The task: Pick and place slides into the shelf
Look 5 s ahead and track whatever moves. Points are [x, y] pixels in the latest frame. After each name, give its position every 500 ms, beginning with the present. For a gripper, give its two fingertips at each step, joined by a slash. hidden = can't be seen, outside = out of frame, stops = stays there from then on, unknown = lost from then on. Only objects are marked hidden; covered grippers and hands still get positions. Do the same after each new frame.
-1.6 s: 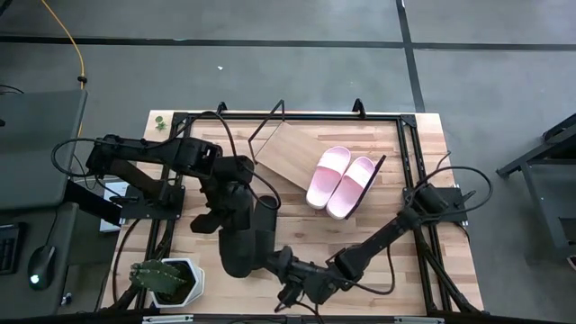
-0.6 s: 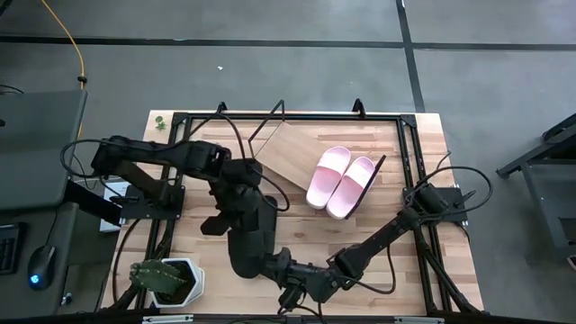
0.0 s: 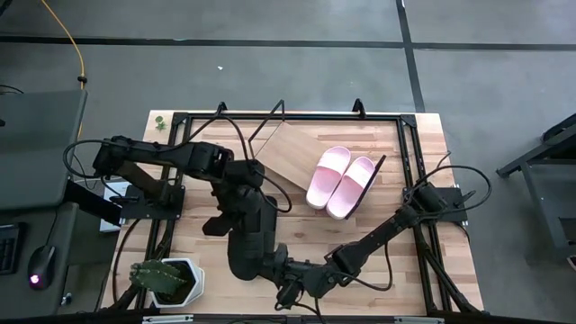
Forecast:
black slide sandal: [247, 237] [248, 234] [250, 231] [253, 226] [260, 213] [267, 201] [272, 188] [285, 175] [300, 162] stops
robot's left gripper: [244, 235]/[244, 235] [247, 234]/[247, 234] [249, 230]/[249, 230] [252, 214]/[250, 219] [254, 188]/[251, 201] [249, 172]/[247, 185] [237, 167]/[236, 179] [234, 166]/[232, 178] [238, 165]/[236, 178] stops
robot's right gripper: [254, 270]/[252, 261] [254, 268]/[251, 260] [252, 266]/[252, 265] [252, 263]/[252, 263] [256, 247]/[256, 247] [260, 230]/[260, 230] [262, 212]/[262, 211] [267, 197]/[267, 196] [296, 178]/[296, 177] [295, 175]/[295, 174] [292, 176]/[292, 175]

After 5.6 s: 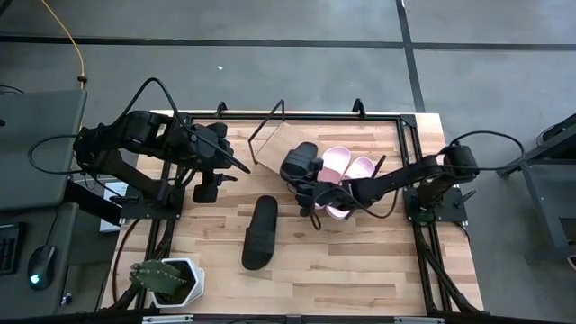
robot's left gripper: [238, 165]/[237, 178] [238, 166]/[237, 178] [238, 166]/[237, 178] [238, 166]/[237, 178] [238, 166]/[237, 178] [238, 166]/[237, 178] [237, 166]/[236, 178] [237, 166]/[236, 178] [237, 166]/[236, 178] [237, 167]/[235, 180] [238, 188]/[236, 200]
robot's right gripper: [289, 179]/[289, 178] [290, 174]/[291, 173] [294, 179]/[294, 178] [292, 184]/[293, 181] [292, 187]/[293, 180] [292, 191]/[294, 179] [289, 196]/[291, 184] [286, 185]/[290, 172] [285, 195]/[288, 182] [293, 199]/[295, 184] [295, 200]/[298, 184]

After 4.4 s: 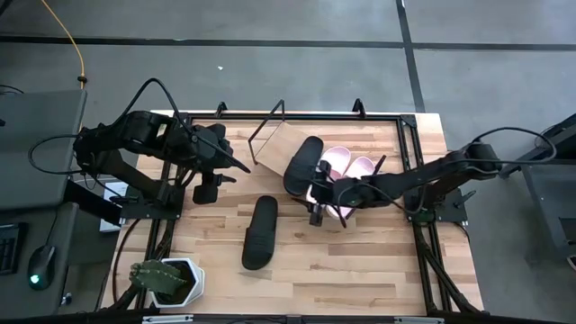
robot's left gripper: [237, 166]/[236, 179] [237, 181]/[236, 193] [238, 212]/[235, 223] [241, 236]/[236, 248] [244, 243]/[239, 255] [255, 246]/[252, 257] [258, 251]/[255, 261] [260, 253]/[257, 263] [262, 250]/[260, 259] [264, 249]/[262, 258] [265, 247]/[263, 256]

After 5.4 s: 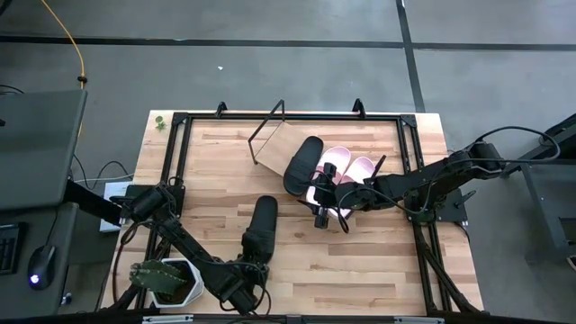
black slide sandal: [260, 233] [259, 229] [258, 225] [257, 223] [256, 221] [255, 219] [255, 218] [259, 217] [263, 216] [266, 218] [268, 224]
robot's left gripper: [266, 246]/[264, 254] [265, 240]/[263, 248] [265, 236]/[264, 244] [262, 229]/[262, 237] [261, 229]/[261, 234] [259, 230]/[259, 231] [256, 225]/[256, 225] [262, 224]/[262, 224] [265, 225]/[265, 225] [267, 230]/[267, 230] [267, 239]/[267, 239]
robot's right gripper: [297, 200]/[300, 185] [297, 200]/[300, 185] [297, 200]/[300, 185] [297, 200]/[300, 185] [297, 200]/[300, 185] [297, 200]/[300, 185] [297, 200]/[300, 185] [296, 204]/[298, 190] [295, 209]/[297, 195] [291, 199]/[294, 187] [284, 195]/[287, 183]

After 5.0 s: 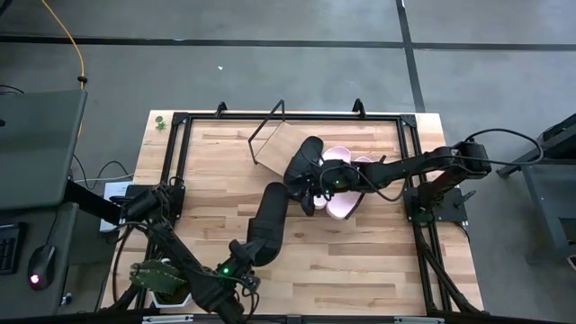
robot's right gripper: [284, 195]/[287, 183] [282, 200]/[284, 189] [282, 200]/[284, 190] [283, 192]/[284, 183] [284, 192]/[285, 184] [283, 195]/[284, 187] [283, 192]/[283, 189] [283, 189]/[283, 189] [284, 193]/[285, 189] [283, 196]/[284, 188] [277, 202]/[278, 195]

